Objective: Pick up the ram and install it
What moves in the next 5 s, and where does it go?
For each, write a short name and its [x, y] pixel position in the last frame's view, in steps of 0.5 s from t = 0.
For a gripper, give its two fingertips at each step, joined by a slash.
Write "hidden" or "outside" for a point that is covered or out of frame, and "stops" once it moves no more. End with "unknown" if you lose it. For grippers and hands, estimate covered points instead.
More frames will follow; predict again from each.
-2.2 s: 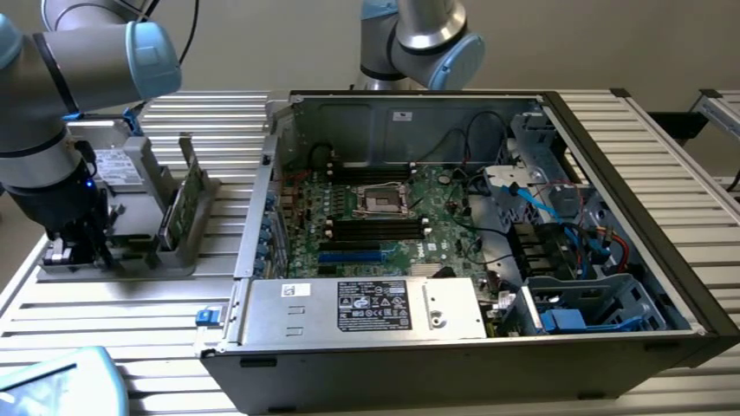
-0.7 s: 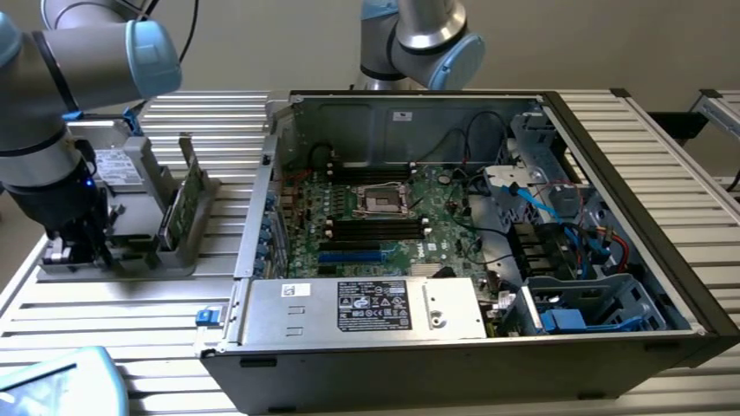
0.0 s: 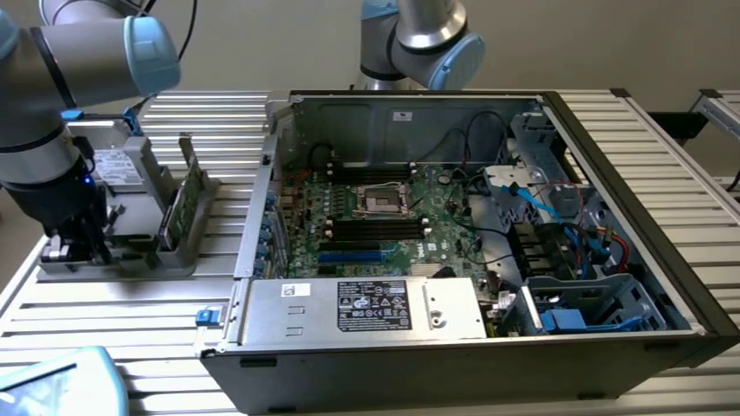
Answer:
green RAM stick: [98, 259] [97, 257] [97, 256] [96, 254] [95, 252] [93, 248] [90, 242] [87, 233] [83, 224] [89, 213] [95, 201]
gripper: [100, 259]/[99, 261] [99, 258]/[98, 260] [99, 257]/[98, 259] [98, 255]/[97, 258] [97, 254]/[96, 256] [96, 252]/[95, 254] [92, 247]/[91, 249] [89, 236]/[88, 238] [91, 224]/[90, 227] [97, 213]/[96, 215] [104, 202]/[103, 204]

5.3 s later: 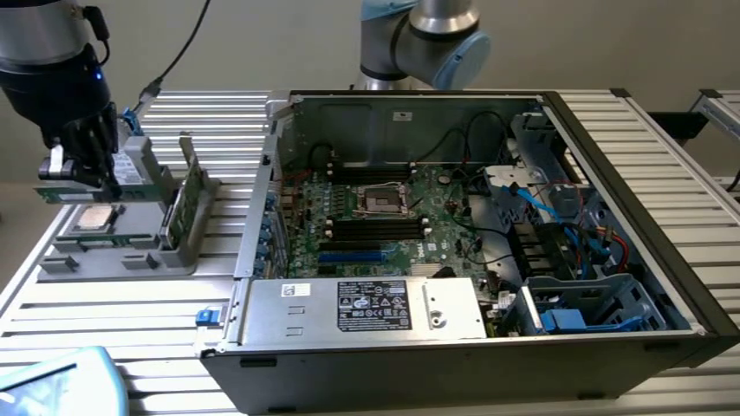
green RAM stick: [98, 194] [109, 184] [119, 173] [130, 162] [143, 153] [161, 149] [180, 145] [201, 142] [222, 141] [244, 139] [266, 137]
gripper: [109, 194]/[108, 197] [119, 182]/[118, 184] [129, 170]/[128, 172] [141, 160]/[140, 163] [156, 153]/[155, 156] [173, 148]/[172, 150] [193, 145]/[192, 148] [213, 143]/[213, 145] [234, 141]/[234, 143] [255, 140]/[255, 142] [276, 138]/[276, 140]

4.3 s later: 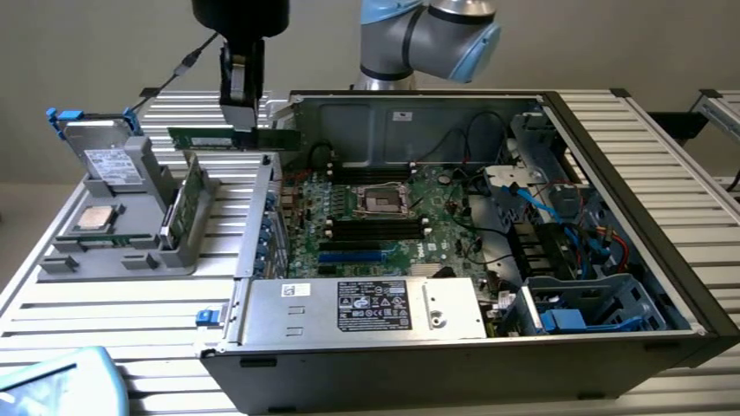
green RAM stick: [235, 140] [257, 138] [278, 137] [300, 136] [322, 135] [344, 135] [365, 136] [375, 134] [377, 133] [380, 137] [383, 141]
gripper: [247, 140]/[247, 142] [268, 139]/[268, 141] [289, 137]/[289, 140] [310, 137]/[310, 139] [331, 137]/[332, 139] [352, 137]/[353, 139] [372, 137]/[373, 139] [382, 133]/[383, 135] [385, 133]/[385, 135] [387, 138]/[387, 140] [389, 142]/[389, 144]

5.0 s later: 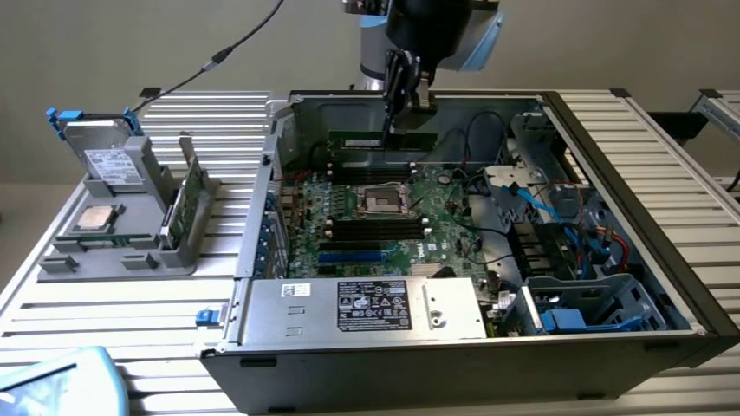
green RAM stick: [383, 141] [383, 142] [385, 143] [386, 145] [386, 147] [386, 148] [386, 148] [386, 149] [385, 153] [384, 160] [383, 167]
gripper: [389, 142]/[389, 144] [390, 142]/[390, 144] [391, 143]/[392, 145] [393, 146]/[393, 148] [393, 148]/[393, 150] [393, 149]/[393, 150] [393, 149]/[393, 150] [393, 149]/[393, 150] [392, 154]/[392, 156] [392, 163]/[392, 165] [391, 170]/[391, 171]

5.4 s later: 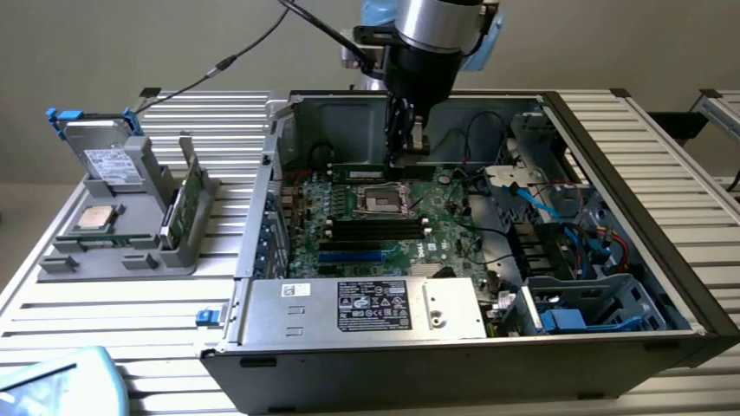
green RAM stick: [383, 172] [383, 178] [382, 183] [382, 188] [381, 193] [380, 197] [380, 201] [380, 204] [380, 208] [380, 212] [380, 216]
gripper: [390, 174]/[391, 176] [390, 180]/[390, 182] [389, 185]/[389, 187] [389, 190]/[389, 192] [388, 194]/[389, 196] [387, 198]/[388, 199] [386, 201]/[386, 203] [386, 205]/[387, 207] [387, 208]/[387, 210] [387, 212]/[387, 214] [386, 216]/[387, 218]

